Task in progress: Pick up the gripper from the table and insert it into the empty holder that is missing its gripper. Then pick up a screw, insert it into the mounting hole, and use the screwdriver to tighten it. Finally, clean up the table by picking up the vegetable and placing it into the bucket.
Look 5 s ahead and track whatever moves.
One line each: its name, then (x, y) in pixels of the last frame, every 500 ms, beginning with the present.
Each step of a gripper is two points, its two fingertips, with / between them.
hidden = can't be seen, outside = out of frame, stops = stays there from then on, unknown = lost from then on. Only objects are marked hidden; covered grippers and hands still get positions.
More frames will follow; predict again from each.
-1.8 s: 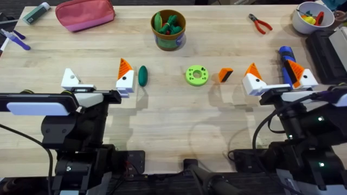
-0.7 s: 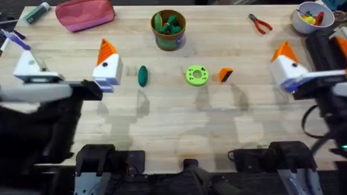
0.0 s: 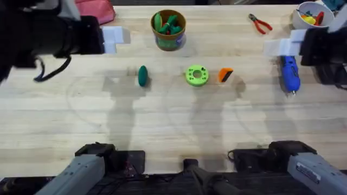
dark green toy vegetable: (143, 76) (143, 76) (139, 76) (136, 76) (136, 75) (138, 75) stops
left gripper: (46, 39)/(124, 36) (99, 54)/(153, 57) (114, 66)/(148, 68) (129, 78)/(143, 79) (129, 76)/(141, 77) (124, 56)/(140, 59) (111, 45)/(147, 53) (100, 39)/(151, 50) (91, 32)/(147, 41) (81, 25)/(142, 28) (70, 18)/(137, 16)
right gripper: (272, 52)/(324, 52) (266, 52)/(317, 53) stops

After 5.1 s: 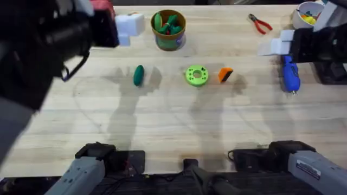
left gripper: (68, 16)/(136, 14) (84, 43)/(140, 44) (81, 50)/(141, 55) (83, 52)/(144, 57) (125, 62)/(173, 93) (138, 73)/(177, 106) (143, 77)/(179, 113) (145, 79)/(180, 119) stops

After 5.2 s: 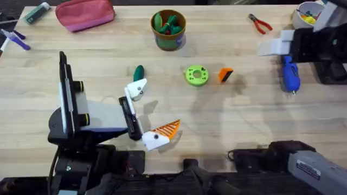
orange gripper finger with black pad: (225, 75) (225, 75) (225, 75) (225, 75) (225, 75) (225, 75) (225, 75) (224, 72) (223, 58) (217, 46) (205, 46)
right gripper: (266, 52)/(317, 53) (264, 54)/(314, 55) (228, 63)/(266, 60) (221, 70)/(254, 66) (215, 76)/(243, 72) (215, 76)/(239, 73) (220, 75)/(231, 74) (223, 72)/(228, 73) (222, 58)/(228, 60) (216, 47)/(222, 51) (203, 48)/(209, 53)

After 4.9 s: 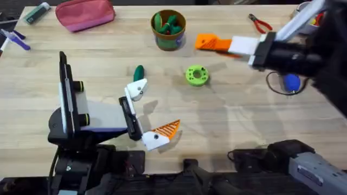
orange gripper finger with black pad: (209, 43) (188, 59) (176, 75) (165, 86) (161, 86) (160, 84) (160, 86) (158, 86) (155, 86) (150, 88) (147, 89)
right gripper: (207, 45)/(213, 50) (189, 61)/(193, 66) (178, 75)/(183, 80) (168, 85)/(173, 89) (165, 84)/(169, 89) (164, 83)/(169, 88) (163, 84)/(168, 89) (161, 84)/(165, 90) (157, 84)/(162, 90) (153, 86)/(157, 91) (149, 87)/(154, 92)

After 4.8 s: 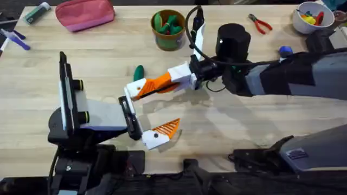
left gripper: (146, 79)/(180, 118) (145, 78)/(180, 118) (145, 78)/(180, 117) (145, 78)/(179, 117) (145, 78)/(180, 118) (157, 83)/(180, 119) (166, 87)/(180, 119) stops
right gripper: (150, 87)/(154, 92) (149, 87)/(153, 92) (148, 87)/(152, 93) (147, 87)/(152, 93) (147, 86)/(153, 92) (146, 83)/(155, 92) (153, 76)/(166, 89) (174, 64)/(189, 78) (196, 58)/(220, 61) (199, 62)/(228, 53) (192, 63)/(218, 53)

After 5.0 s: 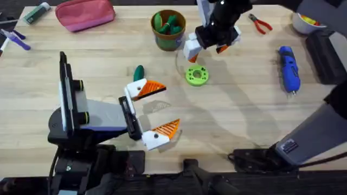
right gripper: (192, 63)/(218, 53) (194, 69)/(216, 61) (194, 72)/(213, 66) (196, 72)/(209, 68) (198, 72)/(206, 69) (200, 70)/(205, 69) (201, 70)/(205, 69) (199, 72)/(204, 70) (200, 72)/(203, 71) (200, 71)/(204, 71) (200, 65)/(204, 65)

